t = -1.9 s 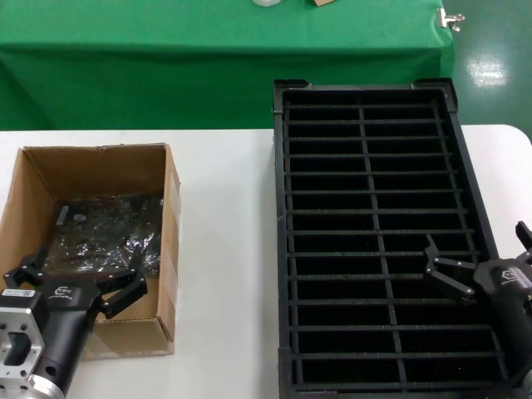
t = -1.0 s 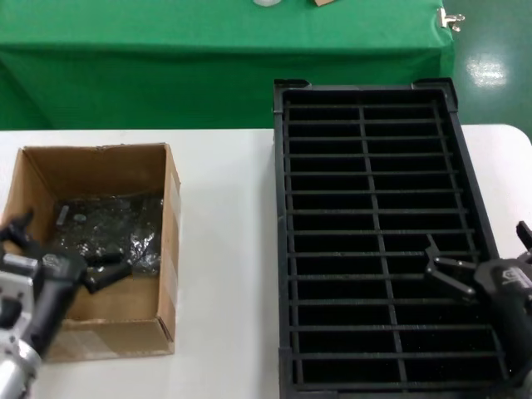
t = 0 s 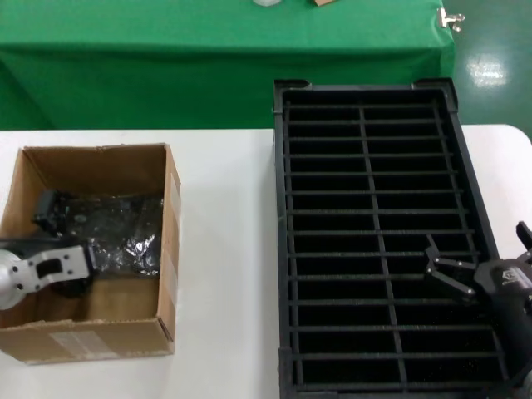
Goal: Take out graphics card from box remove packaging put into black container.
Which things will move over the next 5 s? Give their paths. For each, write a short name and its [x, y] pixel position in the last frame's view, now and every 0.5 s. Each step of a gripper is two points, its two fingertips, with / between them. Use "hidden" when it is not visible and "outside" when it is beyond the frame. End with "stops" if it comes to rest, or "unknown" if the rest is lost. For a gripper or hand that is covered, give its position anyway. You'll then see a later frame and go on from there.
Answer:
graphics card: [100, 233] [100, 233] [100, 232] [100, 231] [100, 230] [99, 226] [97, 221] [91, 218] [81, 196] [81, 186] [131, 200]
translucent anti-static bag: [106, 235] [106, 235] [107, 234] [107, 233] [108, 231] [108, 227] [105, 219] [99, 215] [88, 190] [93, 181] [142, 197]
robot's left gripper: [75, 201]/[93, 271] [91, 204]/[102, 273] [85, 200]/[96, 268] [87, 203]/[98, 270] [93, 200]/[104, 257] [100, 205]/[105, 238] [95, 217]/[98, 234] [96, 219]/[97, 224] [68, 184]/[70, 189] [51, 164]/[53, 169] [136, 196]/[138, 201]

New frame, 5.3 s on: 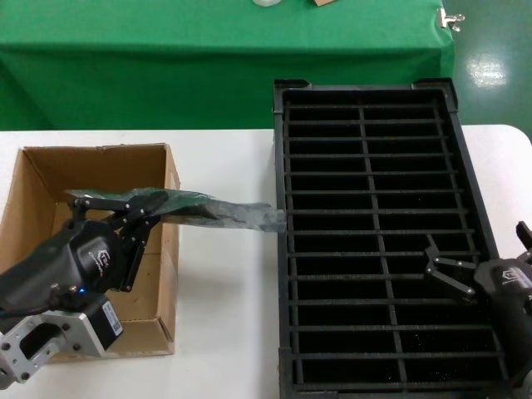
robot's right gripper: [427, 240]/[516, 227] [370, 231]/[456, 208] [269, 217]/[341, 172] [268, 220]/[324, 176] [260, 224]/[286, 201] [261, 235]/[269, 227] [278, 236]/[281, 232] [279, 239]/[285, 233] [282, 248]/[289, 241] [282, 261]/[285, 257] [261, 259]/[265, 255]

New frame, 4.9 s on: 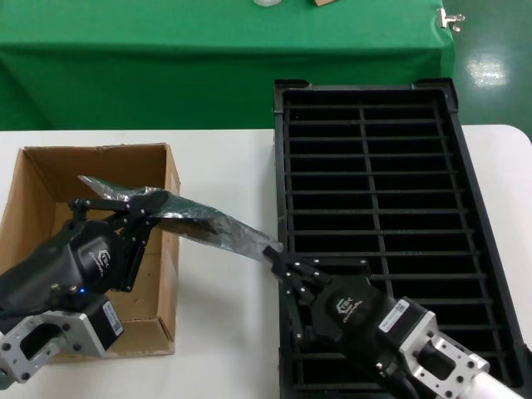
robot's right gripper: [266, 260]/[270, 256] [250, 255]/[254, 251] [232, 255]/[235, 250] [239, 246]/[242, 242] [224, 248]/[227, 244] [214, 266]/[216, 262] [205, 267]/[212, 258] [194, 263]/[208, 247] [198, 253]/[203, 247] [212, 247]/[215, 244] [212, 253]/[216, 249]

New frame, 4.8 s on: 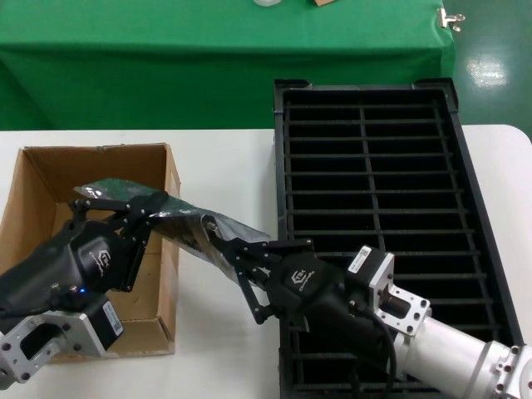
graphics card: [169, 218] [168, 216] [170, 217] [172, 218] [173, 218] [173, 219] [204, 214] [234, 209] [334, 216] [420, 288] [377, 288]
translucent anti-static bag: [178, 225] [177, 223] [179, 224] [182, 226] [181, 223] [180, 218] [185, 213] [190, 209] [190, 207] [196, 209] [196, 209]
robot's right gripper: [212, 250]/[215, 247] [211, 254]/[217, 247] [205, 254]/[224, 233] [208, 257]/[238, 225] [202, 248]/[221, 228] [206, 238]/[215, 229] [224, 238]/[232, 229] [284, 225]/[291, 214] [372, 223]/[374, 208] [446, 282]/[443, 267] [404, 287]/[402, 273]

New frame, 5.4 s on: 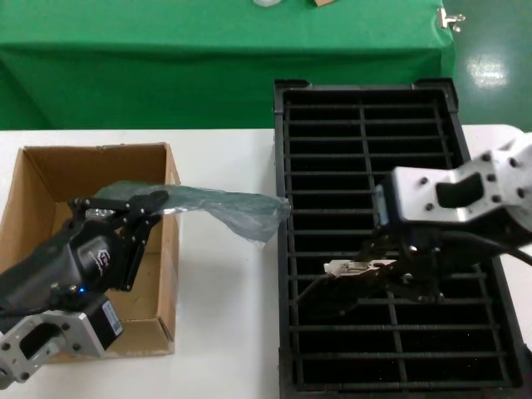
graphics card: [343, 288] [349, 291] [354, 291] [351, 291] [344, 293] [336, 307] [332, 314] stops
translucent anti-static bag: [196, 209] [196, 209] [196, 209] [196, 209] [196, 209] [196, 209] [196, 209] [191, 207] [204, 232] [209, 243] [211, 249]
robot's left gripper: [159, 198]/[161, 203] [159, 198]/[161, 203] [159, 198]/[161, 203] [159, 198]/[161, 203] [159, 198]/[161, 203] [159, 198]/[161, 203] [159, 198]/[161, 203] [158, 197]/[161, 204] [153, 189]/[163, 210] [127, 173]/[165, 221] [89, 175]/[163, 233]
robot's right gripper: [366, 279]/[364, 267] [370, 281]/[368, 269] [375, 276]/[373, 264] [371, 269]/[369, 258] [360, 280]/[358, 268] [356, 286]/[353, 269] [343, 281]/[338, 237] [339, 285]/[332, 206] [315, 298]/[309, 201] [233, 297]/[244, 192] [201, 253]/[242, 155]

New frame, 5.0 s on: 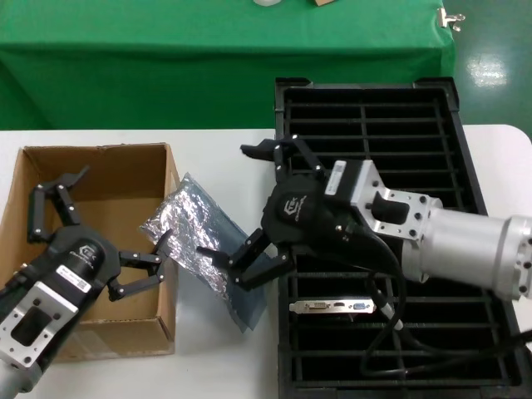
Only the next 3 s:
robot's left gripper: [89, 175]/[163, 233] [62, 196]/[154, 239] [47, 229]/[140, 248] [41, 254]/[132, 259] stops
robot's right gripper: [201, 253]/[242, 155] [248, 204]/[317, 134] [352, 204]/[434, 171] [425, 238]/[514, 226] stops

